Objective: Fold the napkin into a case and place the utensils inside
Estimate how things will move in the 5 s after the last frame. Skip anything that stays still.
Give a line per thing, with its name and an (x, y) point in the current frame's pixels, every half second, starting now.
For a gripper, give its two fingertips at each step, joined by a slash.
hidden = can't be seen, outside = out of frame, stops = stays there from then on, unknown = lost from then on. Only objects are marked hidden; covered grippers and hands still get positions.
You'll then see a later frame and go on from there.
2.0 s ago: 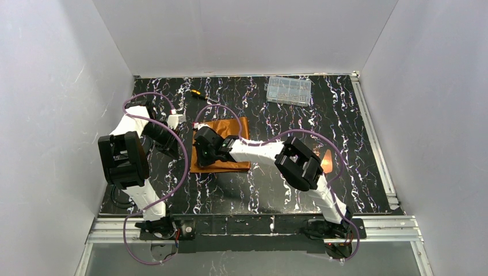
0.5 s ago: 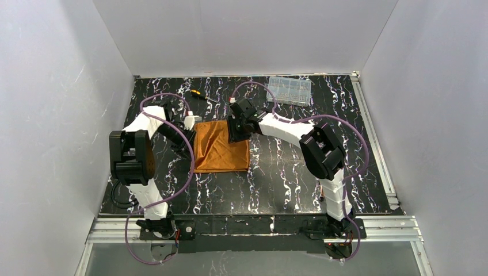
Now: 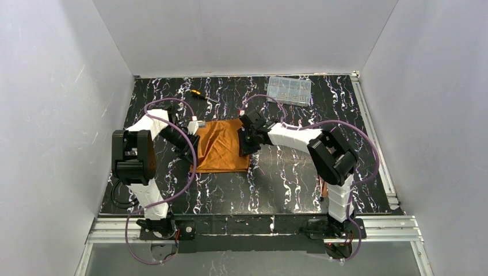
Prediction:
left gripper: (188, 161)/(195, 156) (188, 163)/(195, 159) (188, 167)/(194, 163) (187, 165)/(195, 164) (187, 161)/(197, 161) (188, 162)/(195, 159) (188, 158)/(195, 155) (188, 150)/(195, 147) (193, 161)/(201, 162) (194, 166)/(200, 167) (193, 167)/(197, 168)
right gripper: (240, 156)/(246, 156) (236, 163)/(242, 163) (236, 169)/(242, 172) (234, 163)/(240, 163) (235, 161)/(240, 161) (236, 162)/(240, 163) (237, 165)/(242, 166) (240, 169)/(245, 170) (232, 147)/(238, 148) (233, 134)/(238, 135) (234, 130)/(237, 132)

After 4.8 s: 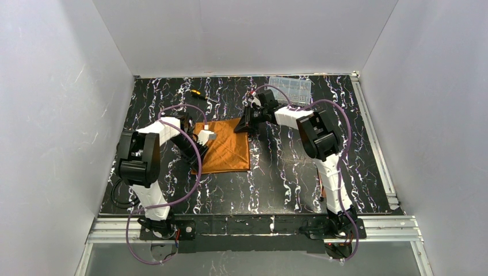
right gripper: (234, 131)/(237, 133) (235, 128)/(238, 130) (239, 123)/(241, 124) (238, 125)/(242, 129) (242, 153)/(247, 156) (243, 155)/(247, 158) (241, 138)/(245, 141) (239, 126)/(243, 128) (243, 140)/(247, 142) (243, 162)/(247, 164) (244, 168)/(248, 171)

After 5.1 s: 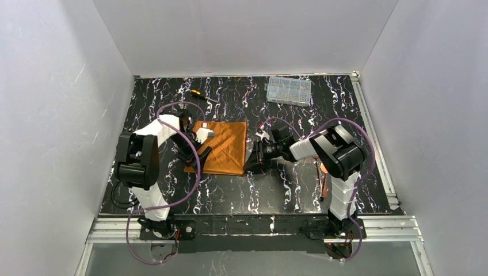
orange cloth napkin: (218, 148) (217, 148) (216, 148) (216, 148) (216, 148) (216, 148) (217, 148) (227, 153) stops
left gripper: (188, 165)/(200, 171) (184, 148)/(193, 152) (181, 138)/(188, 140) (183, 153)/(190, 154) (184, 159)/(191, 160) (184, 159)/(190, 160) (184, 159)/(190, 161) (185, 157)/(192, 157) (197, 134)/(204, 137) (204, 128)/(211, 131) (206, 127)/(212, 130)
right gripper: (244, 168)/(248, 171) (234, 163)/(239, 165) (228, 159)/(234, 160) (236, 166)/(242, 168) (237, 173)/(243, 180) (235, 172)/(241, 178) (241, 174)/(244, 178) (251, 180)/(256, 185) (244, 159)/(250, 160) (239, 161)/(244, 162) (236, 162)/(241, 163)

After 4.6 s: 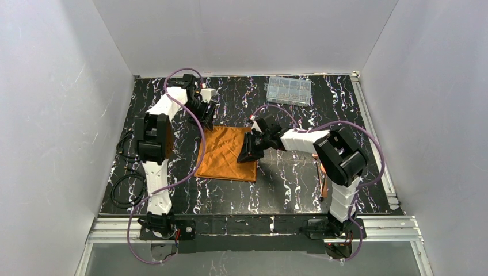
left gripper: (205, 127)/(212, 130) (206, 127)/(212, 130) (207, 127)/(212, 129) (207, 125)/(212, 127) (208, 126)/(212, 127) (208, 126)/(213, 127) (209, 125)/(213, 126) (209, 127)/(213, 128) (211, 125)/(214, 125) (212, 124)/(215, 124) (217, 133)/(221, 133)
right gripper: (237, 161)/(242, 162) (235, 162)/(240, 163) (234, 163)/(238, 164) (234, 165)/(239, 166) (233, 167)/(238, 168) (232, 168)/(237, 170) (232, 170)/(236, 170) (231, 170)/(236, 171) (231, 170)/(236, 171) (231, 170)/(235, 170) (233, 160)/(239, 163)

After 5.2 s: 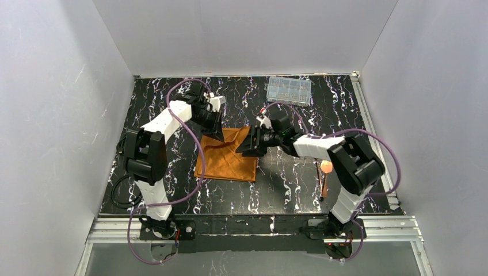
left gripper: (221, 141)/(224, 141) (228, 146)/(231, 145) (228, 147)/(231, 146) (229, 148)/(232, 147) (230, 149)/(234, 149) (224, 147)/(233, 151) (212, 152)/(222, 158) (207, 162)/(215, 167) (203, 167)/(210, 172) (203, 169)/(210, 172) (202, 173)/(207, 177)
right gripper: (236, 151)/(242, 156) (238, 148)/(244, 157) (237, 145)/(242, 155) (235, 147)/(239, 154) (235, 149)/(238, 154) (237, 156)/(241, 159) (242, 166)/(247, 167) (244, 168)/(249, 169) (248, 166)/(254, 168) (258, 150)/(263, 152) (254, 142)/(259, 144)

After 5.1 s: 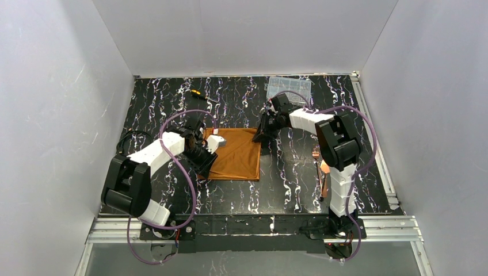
left gripper: (201, 175)/(207, 178) (201, 175)/(207, 178) (203, 168)/(210, 171) (203, 164)/(210, 168) (202, 168)/(208, 171) (201, 173)/(206, 176) (201, 175)/(205, 178) (199, 172)/(206, 175) (200, 169)/(207, 173) (201, 171)/(207, 174) (199, 173)/(204, 176)
right gripper: (253, 140)/(258, 142) (250, 135)/(255, 140) (246, 166)/(252, 169) (252, 172)/(259, 174) (253, 173)/(259, 175) (253, 170)/(260, 172) (249, 136)/(254, 140) (247, 135)/(252, 140) (253, 126)/(260, 130) (260, 133)/(267, 137) (260, 140)/(266, 143)

